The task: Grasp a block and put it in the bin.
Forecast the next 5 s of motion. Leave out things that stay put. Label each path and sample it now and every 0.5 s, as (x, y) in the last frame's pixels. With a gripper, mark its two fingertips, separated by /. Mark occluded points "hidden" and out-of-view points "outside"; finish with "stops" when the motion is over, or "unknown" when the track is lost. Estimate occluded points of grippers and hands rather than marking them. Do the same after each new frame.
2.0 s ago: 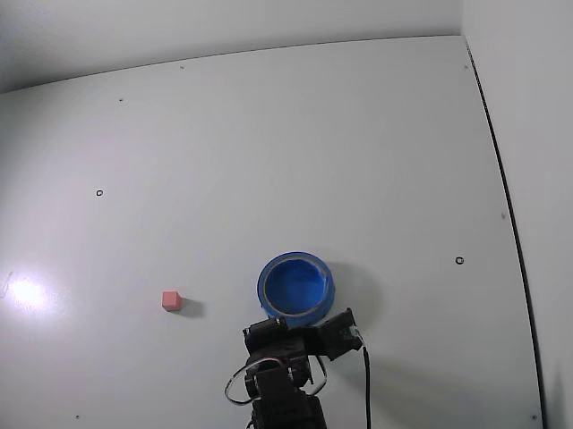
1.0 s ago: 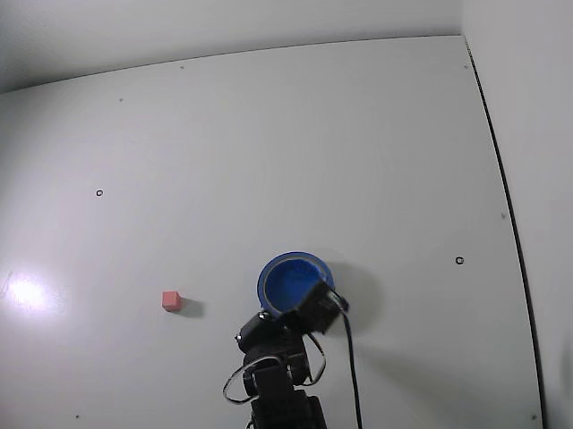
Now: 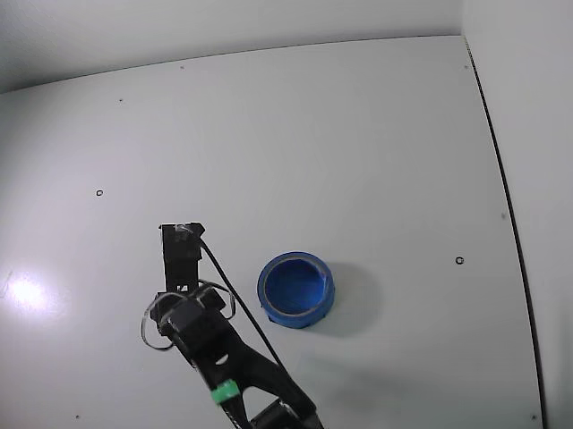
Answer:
black gripper: (164, 298)/(190, 295) (160, 297)/(188, 293) (161, 300)/(187, 296) (164, 303)/(183, 299) (164, 302)/(180, 300) (163, 299)/(179, 297) (187, 273)/(203, 272) (250, 259)/(266, 265) (284, 288)/(300, 294) (279, 285)/(304, 296) (282, 261)/(295, 266)

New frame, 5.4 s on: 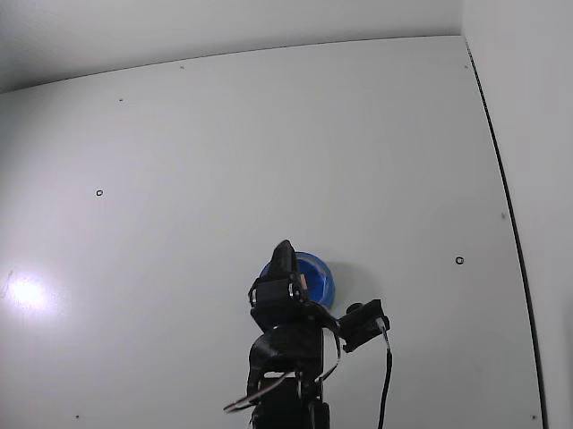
black gripper: (284, 241)/(288, 241) (292, 300)/(298, 300) (294, 312)/(299, 312) stops

